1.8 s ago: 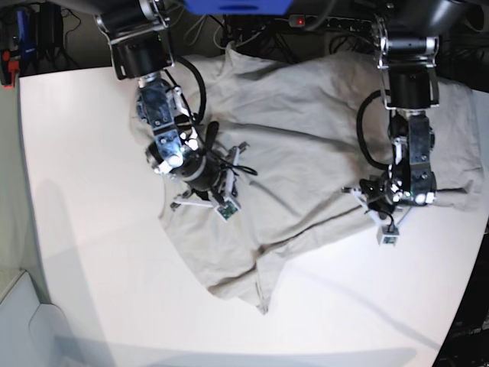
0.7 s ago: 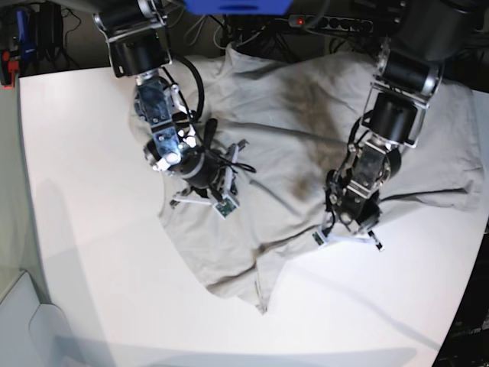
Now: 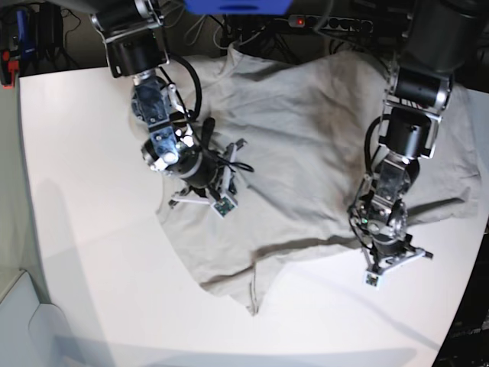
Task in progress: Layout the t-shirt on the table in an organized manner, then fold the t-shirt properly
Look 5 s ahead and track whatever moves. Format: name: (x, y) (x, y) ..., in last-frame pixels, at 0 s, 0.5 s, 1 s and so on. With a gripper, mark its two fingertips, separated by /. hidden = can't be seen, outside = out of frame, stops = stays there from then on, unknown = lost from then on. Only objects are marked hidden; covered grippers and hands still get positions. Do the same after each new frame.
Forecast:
grey t-shirt: (295, 157) (294, 157) (294, 157) (294, 157) (295, 157) (296, 158) (296, 159) (295, 160) (291, 161) (287, 161) (283, 163)
robot's left gripper: (389, 258)/(389, 258) (400, 283)/(400, 283) (320, 246)/(320, 246) (294, 229)/(294, 229) (304, 243)/(304, 243) (358, 258)/(357, 258) (380, 260)/(380, 260) (412, 259)/(412, 259) (423, 267)/(423, 267) (391, 245)/(391, 245) (412, 179)/(412, 179)
robot's right gripper: (229, 186)/(229, 187) (226, 186)/(226, 187) (226, 187)/(226, 187) (226, 186)/(226, 186) (226, 186)/(225, 186) (226, 183)/(225, 184) (218, 177)/(217, 177) (209, 176)/(209, 176) (200, 164)/(199, 164) (192, 180)/(192, 181) (195, 192)/(195, 193)

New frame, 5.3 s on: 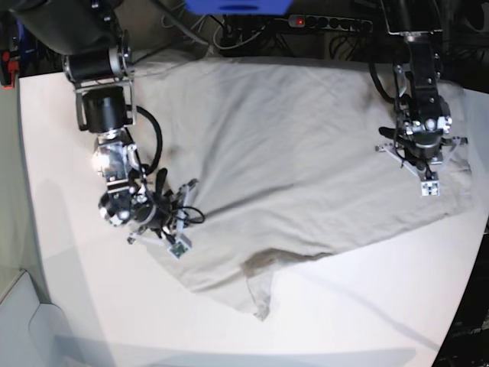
grey t-shirt: (277, 166) (243, 167) (242, 167) (246, 159) (251, 155) stops
robot's left gripper: (417, 164)/(417, 164) (414, 163)/(414, 163) (408, 166)/(408, 166) (409, 173)/(409, 173) (409, 171)/(409, 171) (409, 167)/(409, 167) (413, 157)/(413, 157) (417, 156)/(417, 156) (416, 157)/(416, 157) (418, 151)/(418, 151) (420, 151)/(420, 151)
robot's right gripper: (184, 216)/(184, 216) (138, 230)/(138, 230) (176, 230)/(176, 230) (212, 187)/(212, 188) (205, 246)/(205, 247) (217, 235)/(216, 235) (222, 301)/(221, 302) (203, 290)/(202, 290) (208, 247)/(207, 247) (234, 266)/(233, 267) (206, 257)/(205, 257)

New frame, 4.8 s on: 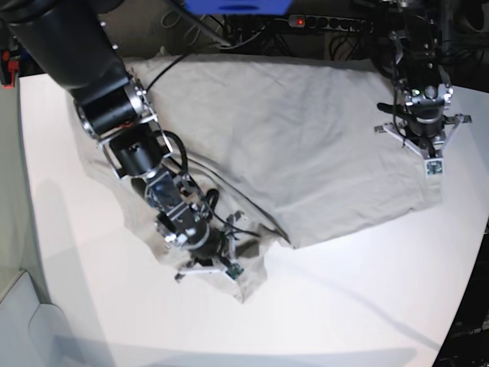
grey t-shirt: (251, 158) (251, 158) (249, 158) (236, 159) (223, 160) (212, 161) (221, 161) (270, 165) (290, 167) (285, 169) (258, 176)
robot's left gripper: (420, 149)/(420, 149) (418, 152)/(418, 153) (419, 147)/(419, 147) (419, 149)/(419, 149) (417, 153)/(417, 153) (413, 155)/(413, 155) (337, 153)/(337, 153) (379, 190)/(379, 190) (403, 210)/(403, 210) (410, 201)/(410, 201) (408, 157)/(408, 157)
robot's right gripper: (231, 269)/(230, 269) (217, 251)/(216, 252) (291, 269)/(290, 269) (245, 256)/(245, 257) (193, 249)/(193, 250) (118, 268)/(118, 268) (141, 277)/(141, 278) (132, 259)/(131, 259) (137, 217)/(136, 217) (157, 209)/(157, 209) (134, 254)/(134, 255)

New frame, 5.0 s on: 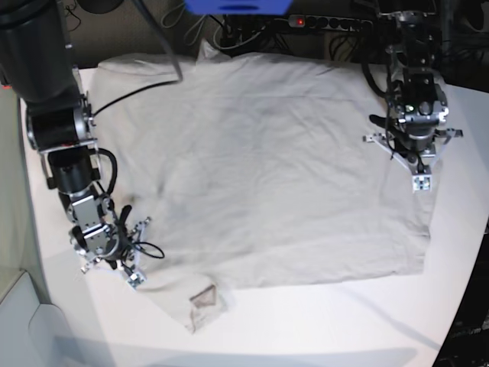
grey t-shirt: (258, 176) (258, 176) (270, 180) (270, 181) (269, 182) (264, 184) (259, 186) (258, 191) (258, 194) stops
robot's left gripper: (408, 157)/(408, 157) (404, 133)/(404, 133) (407, 176)/(407, 176) (403, 188)/(402, 188) (408, 150)/(408, 150) (428, 139)/(428, 139) (430, 141)/(430, 141) (431, 140)/(431, 140) (458, 182)/(458, 182) (417, 202)/(417, 202) (420, 218)/(420, 218)
robot's right gripper: (134, 254)/(134, 255) (121, 298)/(120, 298) (128, 268)/(127, 268) (134, 223)/(133, 223) (136, 248)/(135, 248) (128, 247)/(127, 248) (143, 202)/(143, 203) (150, 222)/(150, 223) (124, 236)/(123, 237) (132, 238)/(132, 238) (126, 221)/(126, 222)

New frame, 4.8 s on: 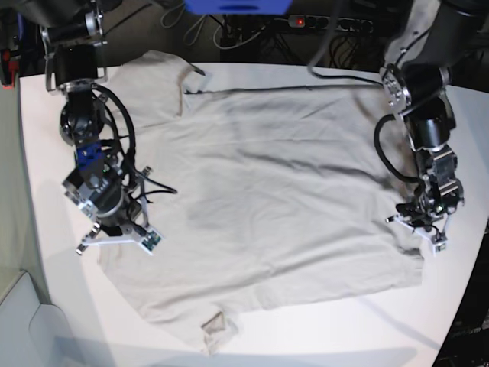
grey t-shirt: (258, 195) (258, 196) (259, 196) (259, 196) (259, 196) (259, 196) (262, 196) (269, 195) stops
robot's left gripper: (411, 215)/(411, 215) (425, 223)/(425, 223) (452, 238)/(452, 238) (459, 143)/(456, 145) (478, 99)/(463, 105) (473, 94)/(451, 106) (452, 102)/(428, 112) (443, 109)/(441, 109) (442, 115)/(440, 115) (440, 116)/(439, 117) (436, 121)/(435, 122)
robot's right gripper: (130, 228)/(129, 228) (124, 208)/(124, 209) (92, 203)/(84, 210) (66, 167)/(50, 172) (63, 133)/(47, 138) (73, 121)/(46, 129) (73, 115)/(47, 123) (74, 113)/(47, 121) (102, 92)/(77, 103) (127, 104)/(100, 113) (154, 85)/(128, 97)

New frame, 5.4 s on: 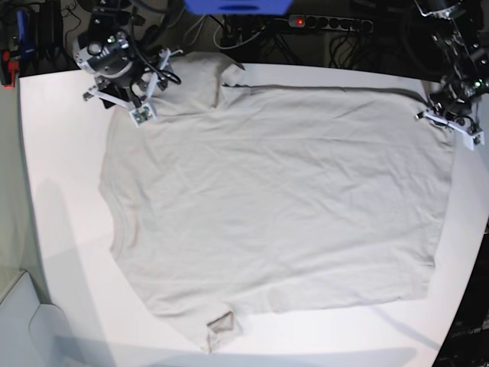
grey t-shirt: (269, 196) (269, 196) (269, 196) (267, 196) (266, 207) (267, 222) (267, 230) (268, 233) stops
robot's left gripper: (437, 121)/(436, 122) (439, 121)/(437, 121) (439, 121)/(437, 121) (448, 142)/(446, 143) (449, 150)/(447, 150) (454, 159)/(452, 160) (453, 173)/(452, 174) (454, 180)/(452, 181) (459, 194)/(457, 195) (469, 187)/(450, 199) (468, 167)/(443, 181)
robot's right gripper: (163, 87)/(137, 99) (170, 81)/(146, 92) (158, 89)/(157, 90) (147, 102)/(146, 102) (134, 143)/(133, 144) (135, 170)/(134, 171) (135, 193)/(134, 194) (142, 200)/(141, 201) (142, 200)/(141, 200) (147, 193)/(130, 201) (135, 187)/(113, 198)

